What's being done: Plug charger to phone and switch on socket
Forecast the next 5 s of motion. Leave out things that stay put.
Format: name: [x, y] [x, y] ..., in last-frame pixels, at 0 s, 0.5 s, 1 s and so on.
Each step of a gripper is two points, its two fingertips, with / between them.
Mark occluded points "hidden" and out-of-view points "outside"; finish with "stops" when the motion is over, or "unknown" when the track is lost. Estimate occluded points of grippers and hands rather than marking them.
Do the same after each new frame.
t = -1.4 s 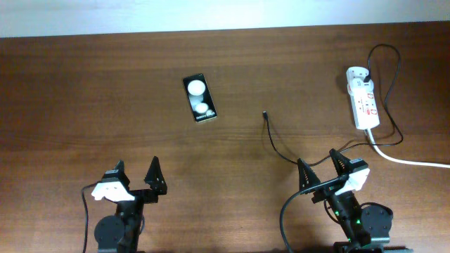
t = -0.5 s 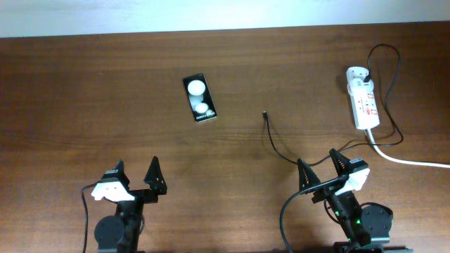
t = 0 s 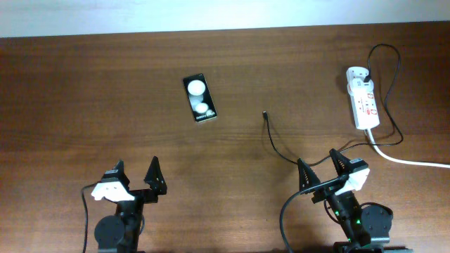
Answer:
robot's left gripper: [122, 162]/[154, 158] [122, 162]/[154, 158] [122, 162]/[154, 158] [122, 162]/[154, 158] [122, 162]/[154, 158] [122, 162]/[154, 158] [120, 165]/[153, 160] [131, 100]/[153, 99] [193, 98]/[222, 102] [182, 93]/[214, 93] [191, 105]/[212, 103]

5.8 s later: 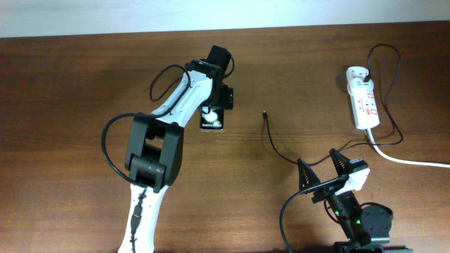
black Galaxy phone: [213, 107] [209, 110] [209, 110] [209, 110] [209, 110] [209, 114] [207, 121] [210, 124] stops
robot's left gripper: [200, 105]/[226, 106] [190, 122]/[220, 125] [195, 111]/[224, 114] [194, 124]/[223, 127] [196, 114]/[223, 118] [198, 119]/[223, 123] [192, 125]/[222, 130] [202, 124]/[228, 129] [201, 108]/[231, 111] [200, 102]/[232, 105] [199, 100]/[231, 103]

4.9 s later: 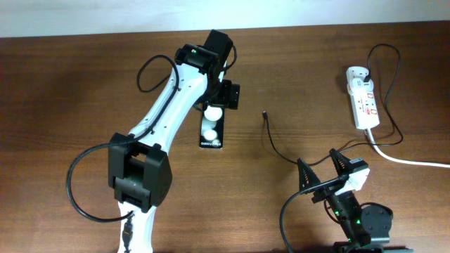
black Galaxy phone: [212, 125] [212, 125] [217, 124] [201, 120] [204, 120] [217, 116] [240, 134] [240, 134] [237, 132] [219, 127] [221, 128]
robot's left gripper: [200, 102]/[232, 105] [200, 116]/[229, 121] [206, 124]/[229, 126] [194, 121]/[217, 121] [191, 124]/[215, 123] [206, 119]/[229, 116] [211, 109]/[234, 107] [227, 124]/[257, 133] [225, 128]/[248, 133] [206, 124]/[233, 125] [211, 128]/[237, 128]
robot's right gripper: [300, 159]/[330, 150] [300, 159]/[330, 150] [300, 159]/[330, 150] [300, 159]/[330, 150] [301, 158]/[332, 149] [295, 133]/[323, 129] [241, 132]/[266, 135] [296, 123]/[325, 134] stops

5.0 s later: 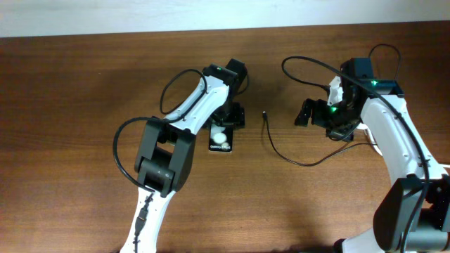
black Galaxy phone: [221, 128] [221, 127] [220, 127] [224, 127] [227, 127] [226, 109] [224, 92] [210, 105] [204, 135] [209, 156] [210, 160]
robot's left gripper: [210, 128]/[237, 129] [213, 127]/[236, 127] [210, 125]/[233, 125] [213, 132]/[234, 131] [220, 127]/[241, 126] [216, 104]/[232, 101] [226, 79]/[226, 80] [233, 92]/[233, 92] [204, 131]/[204, 131] [215, 152]/[216, 152] [215, 152]/[216, 151]
robot's right gripper: [297, 122]/[326, 133] [297, 122]/[326, 133] [281, 130]/[304, 137] [223, 142]/[242, 142] [219, 138]/[227, 140] [224, 123]/[224, 123] [222, 111]/[222, 111] [221, 108]/[222, 109] [236, 159]/[252, 164] [254, 127]/[277, 123] [266, 123]/[268, 123]

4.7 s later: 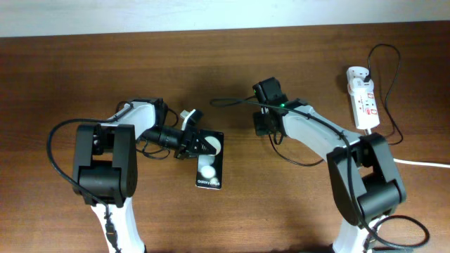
black Galaxy phone: [210, 160] [210, 160] [198, 136] [195, 131] stops
black charger cable plug: hidden hidden [263, 131] [224, 169] hidden hidden hidden [202, 164] stops
robot's left gripper: [215, 152]/[216, 152] [215, 152]/[216, 151] [201, 129]/[201, 128] [198, 123]/[197, 123] stops
robot's right gripper: [260, 124]/[274, 122] [264, 121]/[268, 120] [266, 134]/[267, 134] [229, 174]/[230, 174] [206, 176]/[206, 176] [215, 184]/[216, 184] [206, 177]/[206, 177] [205, 172]/[205, 172] [205, 171]/[205, 171] [207, 172]/[207, 171] [209, 170]/[209, 170]

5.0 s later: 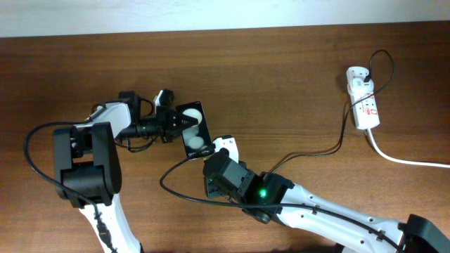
robot's right gripper: [209, 170]/[209, 170] [204, 173]/[204, 173] [206, 170]/[206, 170] [204, 166]/[204, 166] [203, 164]/[203, 163] [203, 161]/[203, 161] [197, 152]/[218, 148] [191, 174]/[222, 163] [200, 178]/[203, 177] [196, 175]/[208, 171] [206, 175]/[206, 174]

